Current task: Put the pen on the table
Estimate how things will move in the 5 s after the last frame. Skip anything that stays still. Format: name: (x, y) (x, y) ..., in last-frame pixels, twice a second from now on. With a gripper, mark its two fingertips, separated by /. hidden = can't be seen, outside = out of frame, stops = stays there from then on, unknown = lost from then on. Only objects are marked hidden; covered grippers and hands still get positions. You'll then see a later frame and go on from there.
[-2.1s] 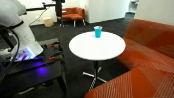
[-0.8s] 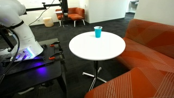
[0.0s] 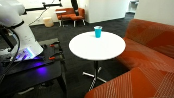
gripper: (78, 16)/(77, 14) (82, 14)/(82, 11) (84, 15)/(85, 9) (85, 15)/(86, 9) (87, 16)/(90, 9) (87, 15)/(92, 7) (92, 7)/outside (92, 15)/(96, 7) (92, 17)/(97, 9) (93, 17)/(97, 10) (92, 19)/(97, 12)

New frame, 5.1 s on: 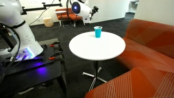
gripper: (92, 19)/(97, 12) (90, 21)/(96, 15) (91, 21)/(96, 17) (92, 23)/(97, 19) (95, 24)/(98, 22) (95, 25)/(99, 23) (96, 26)/(98, 24) (95, 26)/(98, 25) (95, 27)/(98, 26) (96, 27)/(98, 27) (97, 27)/(99, 27)

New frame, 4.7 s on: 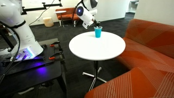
black pen: (98, 32) (98, 32) (98, 32) (98, 32) (99, 32) (99, 32) (100, 32) (100, 31) (100, 29) (99, 26) (98, 23)
gripper: (96, 27)/(99, 27) (97, 28)/(100, 27) (98, 28)/(100, 27) (98, 28)/(100, 28) (98, 28)/(100, 28) (99, 28)/(100, 28) (99, 28)/(100, 28) (99, 27)/(100, 27) (99, 25)/(100, 25) (98, 22)/(99, 22) (97, 18)/(98, 18)

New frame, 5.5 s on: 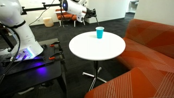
black pen: (97, 21) (94, 23) (90, 26) (87, 29) (86, 31) (86, 34) (87, 35) (87, 35) (89, 38) (91, 39) (91, 39)
gripper: (95, 17)/(96, 16) (91, 18)/(92, 18) (88, 22)/(89, 21) (85, 24)/(86, 23) (85, 27)/(85, 27) (85, 31)/(86, 31) (86, 32)/(87, 32) (86, 32)/(87, 32) (85, 32)/(89, 32) (83, 32)/(90, 31) (82, 31)/(89, 30)

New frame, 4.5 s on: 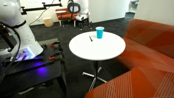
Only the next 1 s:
gripper: (83, 32)/(90, 30) (82, 31)/(89, 30) (80, 26)/(87, 24)

